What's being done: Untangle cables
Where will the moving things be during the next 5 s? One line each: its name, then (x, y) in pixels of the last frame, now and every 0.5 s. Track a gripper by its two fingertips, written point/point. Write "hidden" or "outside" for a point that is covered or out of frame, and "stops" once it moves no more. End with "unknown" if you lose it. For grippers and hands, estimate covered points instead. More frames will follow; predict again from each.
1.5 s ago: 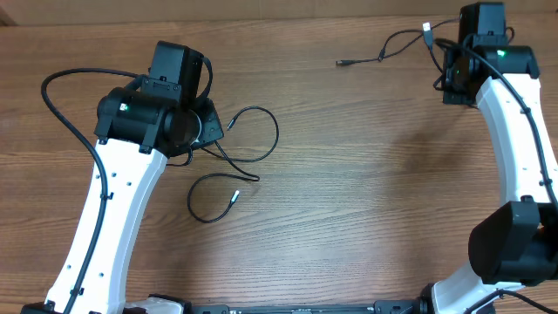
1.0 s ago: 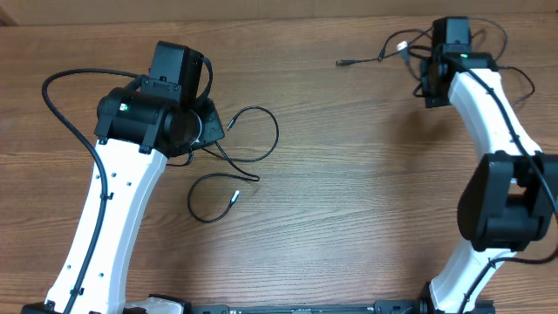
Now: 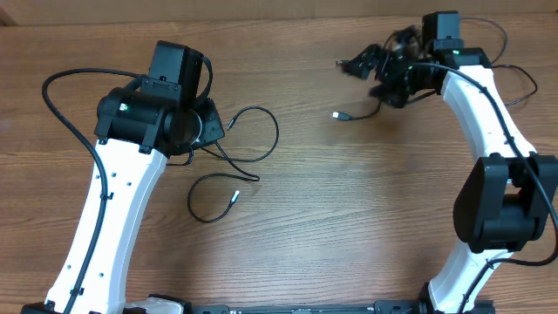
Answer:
short black cable with silver plug: (232, 162) (232, 162) (232, 162) (232, 162) (231, 162) (234, 154) (270, 102) (406, 125) (450, 146) (455, 151) (456, 155)
robot's left gripper: (200, 133)/(208, 130) (143, 145)/(175, 120) (120, 155)/(156, 119) (113, 162)/(149, 125) (113, 163)/(149, 126) (118, 164)/(155, 128) (138, 156)/(180, 128) (144, 152)/(185, 125) stops
robot's right gripper: (343, 75)/(367, 93) (278, 145)/(298, 135) (231, 189)/(251, 154) (224, 161)/(228, 156) (219, 162)/(231, 149) (226, 160)/(226, 160) (267, 78)/(267, 78) (431, 67)/(431, 67) (501, 95)/(501, 95) outside (492, 136)/(492, 136)

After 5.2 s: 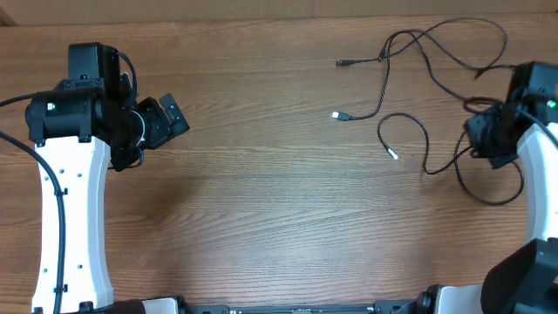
short black cable with silver plug: (457, 157) (453, 152) (449, 147) (446, 144) (445, 144) (445, 144) (445, 144) (445, 144) (445, 144) (445, 147) (445, 151)
robot's right gripper: (471, 147)/(471, 147) (456, 149)/(458, 154) (454, 118)/(478, 150) (434, 136)/(460, 166) (465, 90)/(496, 124) (395, 90)/(433, 100) (357, 123)/(377, 119) (355, 127)/(372, 122) (360, 129)/(367, 127) (360, 135)/(369, 132) (360, 149)/(360, 149)

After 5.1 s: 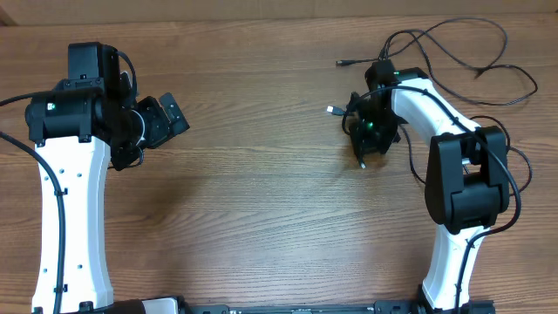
robot's right gripper: (360, 157)/(360, 157) (345, 164)/(345, 164) (425, 116)/(426, 116) (501, 123)/(503, 124) (512, 137)/(513, 137) (524, 125)/(524, 125) (508, 146)/(508, 146) (499, 151)/(501, 153) (507, 160)/(507, 160) (501, 161)/(501, 161) (500, 160)/(500, 160)

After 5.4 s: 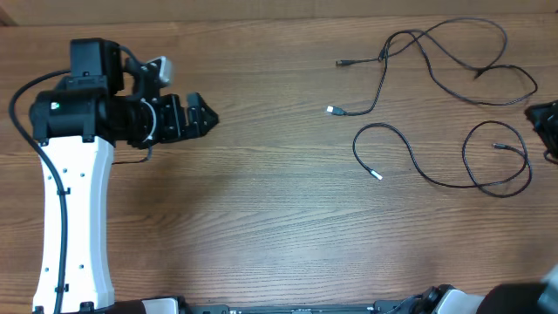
robot's left gripper: (177, 129)/(217, 119) (223, 143)/(268, 144) (177, 206)/(237, 210) (156, 239)/(205, 231) (141, 234)/(189, 223) stops
robot's right gripper: (527, 114)/(536, 126) (497, 136)/(514, 155) (400, 172)/(440, 178) (408, 187)/(455, 187) (409, 178)/(457, 178) (409, 178)/(456, 178) (408, 182)/(456, 181) (404, 167)/(453, 156) (386, 181)/(433, 163) (380, 189)/(425, 171) (380, 189)/(425, 171)

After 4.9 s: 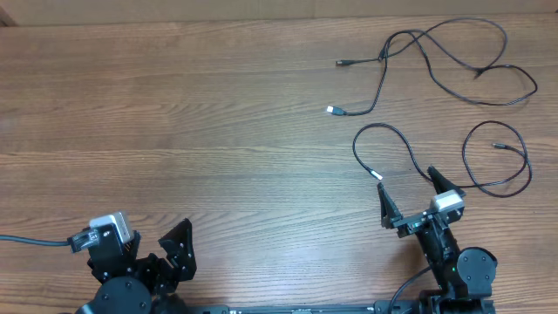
robot's left gripper: (139, 233)/(188, 222) (139, 233)/(188, 222) (139, 233)/(188, 222) (139, 233)/(188, 222) (136, 237)/(186, 226) (134, 223)/(183, 208) (156, 188)/(208, 199) (156, 195)/(206, 204) (151, 189)/(201, 196) (148, 175)/(198, 180) (148, 183)/(196, 184)

